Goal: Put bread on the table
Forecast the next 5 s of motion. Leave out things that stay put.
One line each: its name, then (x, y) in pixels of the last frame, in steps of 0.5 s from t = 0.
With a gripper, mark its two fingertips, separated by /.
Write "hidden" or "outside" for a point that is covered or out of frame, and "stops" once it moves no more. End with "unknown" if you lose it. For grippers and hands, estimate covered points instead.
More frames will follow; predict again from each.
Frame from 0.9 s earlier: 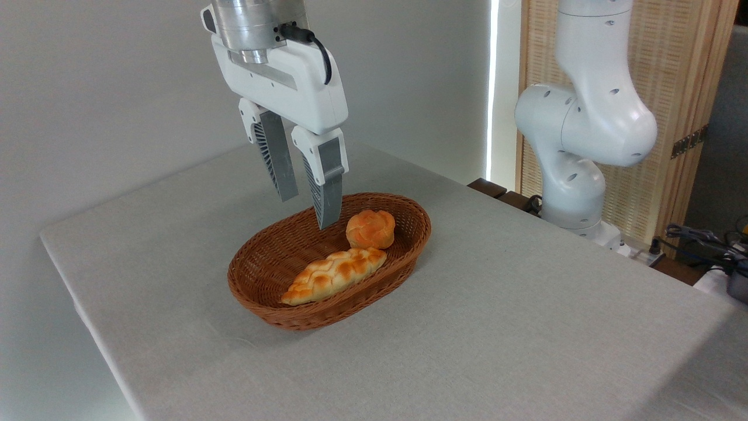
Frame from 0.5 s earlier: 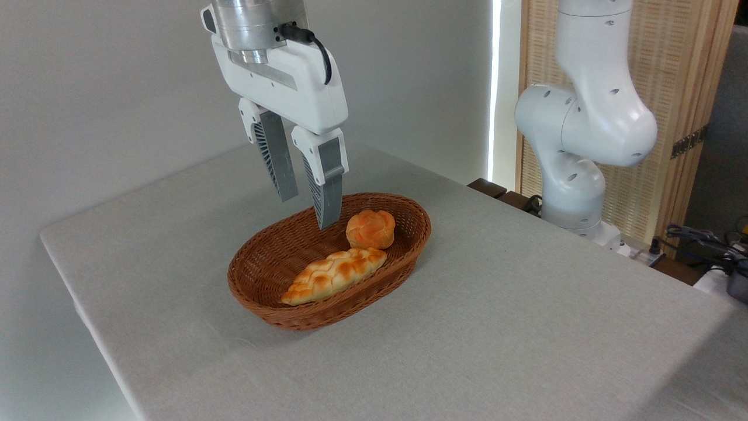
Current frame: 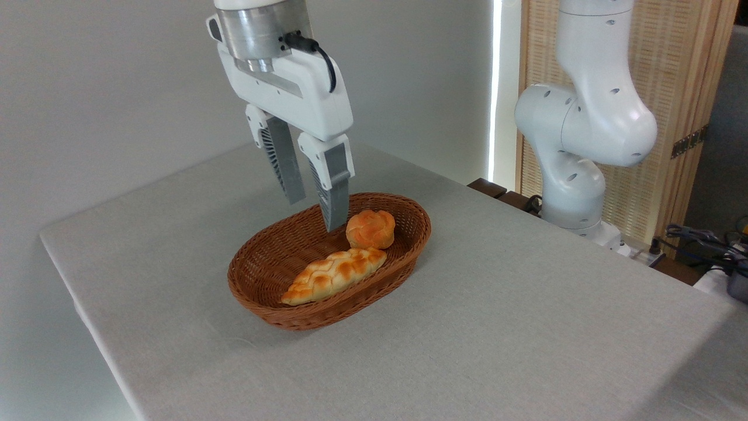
robot gripper: (297, 201)/(335, 229) (317, 205)/(352, 232) (337, 209)/(369, 235) (358, 213)/(386, 237) (350, 209)/(381, 234) (351, 209)/(381, 235) (356, 213)/(386, 237) (351, 210)/(381, 236) (356, 218)/(384, 242) (359, 223)/(385, 246) (362, 226)/(385, 248)

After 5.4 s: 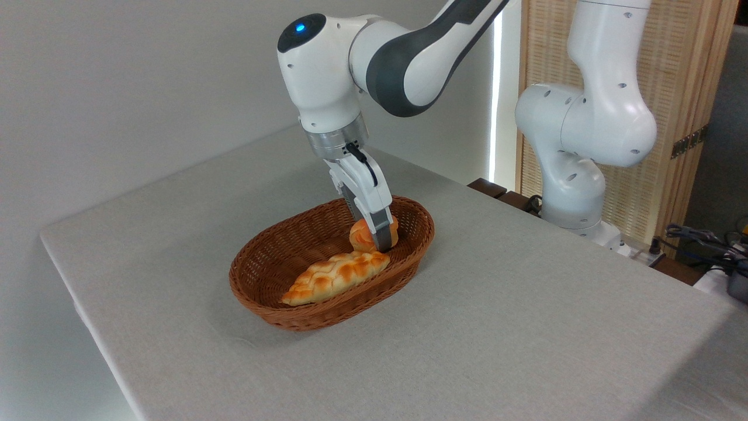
round orange bread roll: (374, 234) (369, 233) (347, 266) (321, 307) (319, 342) (331, 368) (331, 377) stops
robot gripper: (363, 228)/(385, 249) (359, 227)/(376, 243) (337, 259)/(355, 276) (311, 300)/(331, 319) (309, 332)/(329, 353) (319, 352)/(342, 380) (312, 340)/(346, 384) (274, 229)/(315, 262) (269, 201)/(305, 228) (277, 207)/(319, 238) (280, 209)/(323, 240)

